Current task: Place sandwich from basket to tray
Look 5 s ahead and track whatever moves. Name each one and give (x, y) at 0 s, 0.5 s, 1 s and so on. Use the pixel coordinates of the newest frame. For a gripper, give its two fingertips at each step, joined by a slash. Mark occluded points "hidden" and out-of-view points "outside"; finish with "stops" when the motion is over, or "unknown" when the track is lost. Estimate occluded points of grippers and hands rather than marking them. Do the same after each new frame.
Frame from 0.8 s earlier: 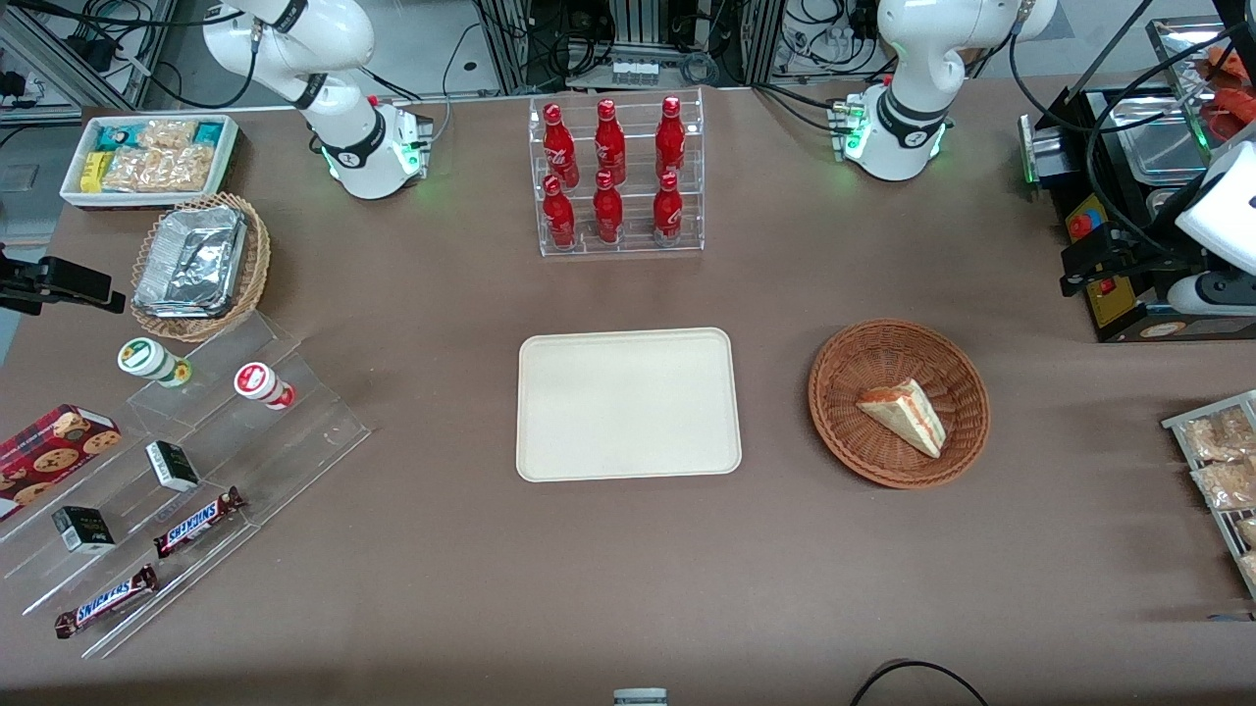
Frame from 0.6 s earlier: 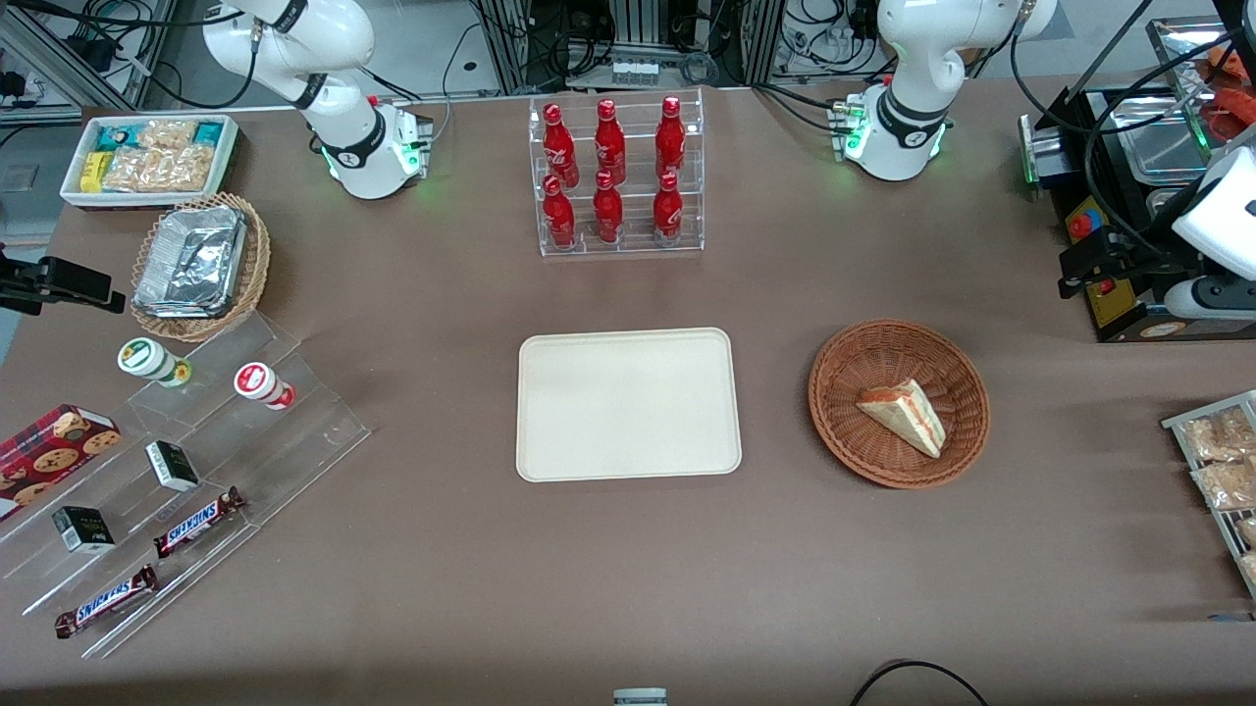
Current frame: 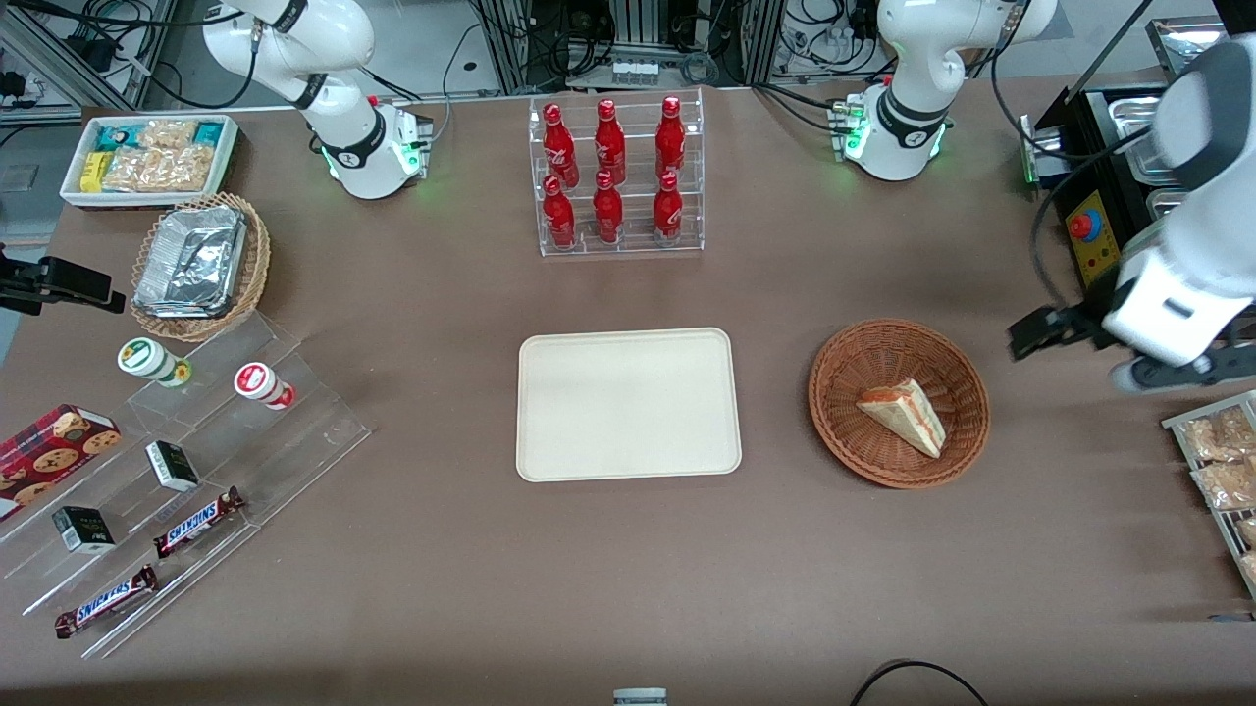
triangular sandwich: (905, 416) (905, 416) (905, 416) (905, 416) (905, 416) (905, 416) (916, 409) (865, 397) (760, 395) (670, 397) (643, 398)
gripper: (1016, 353)/(1089, 342) (942, 405)/(995, 378) (903, 412)/(946, 381) (895, 408)/(932, 375) (889, 416)/(922, 382) (891, 412)/(906, 397) (908, 406)/(918, 396) (869, 379)/(878, 373) (731, 359)/(741, 356) (651, 373)/(662, 371) (634, 375)/(644, 374)

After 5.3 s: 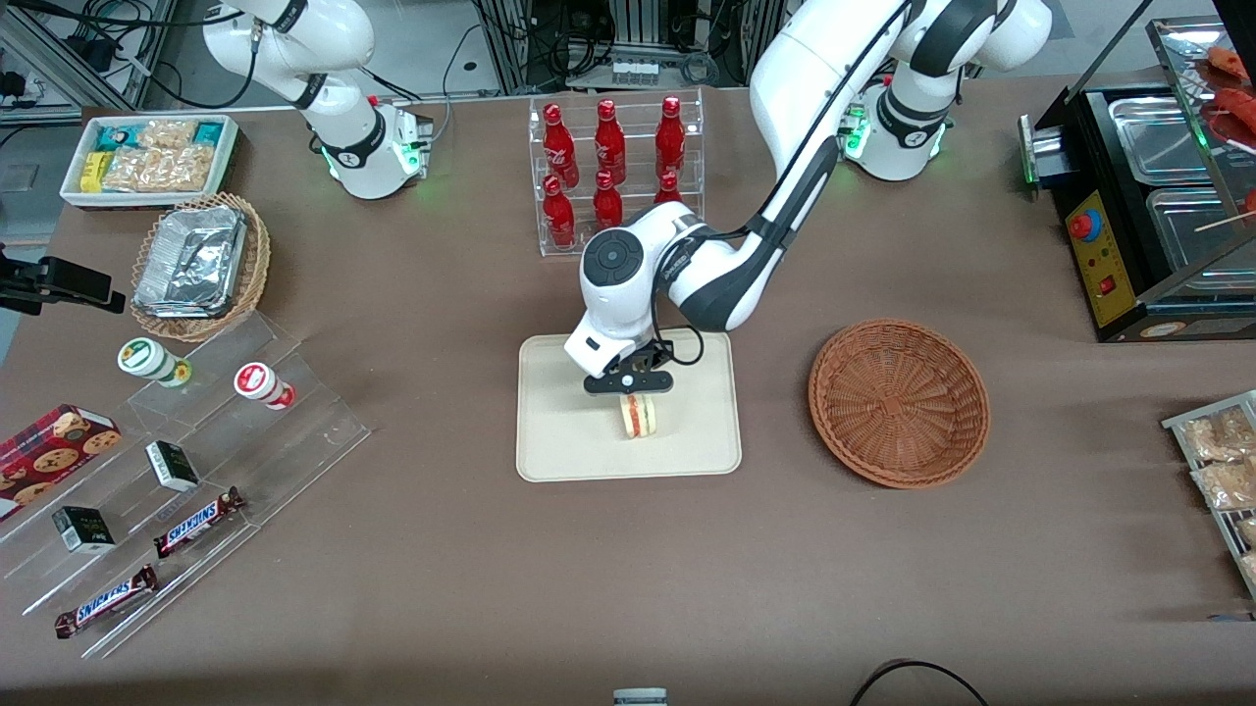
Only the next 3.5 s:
gripper: (630, 374)/(639, 374) (628, 379)/(637, 379) (618, 377)/(645, 376) (595, 381)/(649, 381) (633, 375)/(696, 368) (775, 363)/(846, 352) (949, 319)/(1030, 319) (1009, 302)/(1092, 306)

